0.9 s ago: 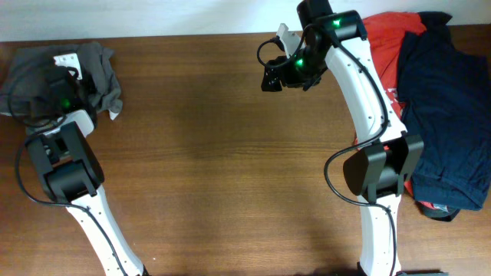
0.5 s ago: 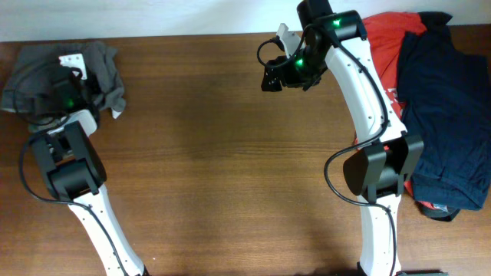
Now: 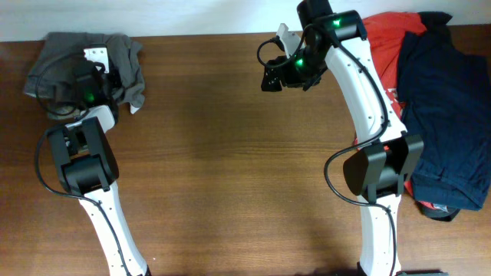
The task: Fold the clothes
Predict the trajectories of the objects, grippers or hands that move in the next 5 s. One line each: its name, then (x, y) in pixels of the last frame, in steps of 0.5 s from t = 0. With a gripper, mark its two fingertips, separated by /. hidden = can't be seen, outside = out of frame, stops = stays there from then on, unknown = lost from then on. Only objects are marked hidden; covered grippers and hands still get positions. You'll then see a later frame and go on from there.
robot's left gripper: (97, 59)/(107, 59) (73, 42)/(108, 40) outside (8, 0)/outside (45, 63)/(94, 55) (52, 78)/(99, 69) stops
robot's right gripper: (263, 88)/(287, 85) (258, 80)/(287, 73) (286, 18)/(329, 2) (402, 35)/(487, 2) (415, 55)/outside (395, 31)/(472, 17) (345, 127)/(392, 119) (345, 161)/(388, 157) (343, 169)/(385, 164) stops

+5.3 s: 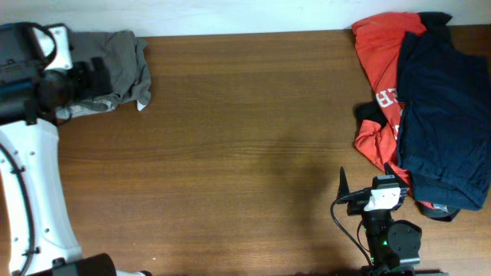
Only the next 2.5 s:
robot's left gripper: (70, 76)/(115, 69) (123, 104)/(165, 107) (140, 160)/(179, 168) (145, 177)/(183, 184) (138, 172)/(179, 180) (138, 172)/(179, 180)

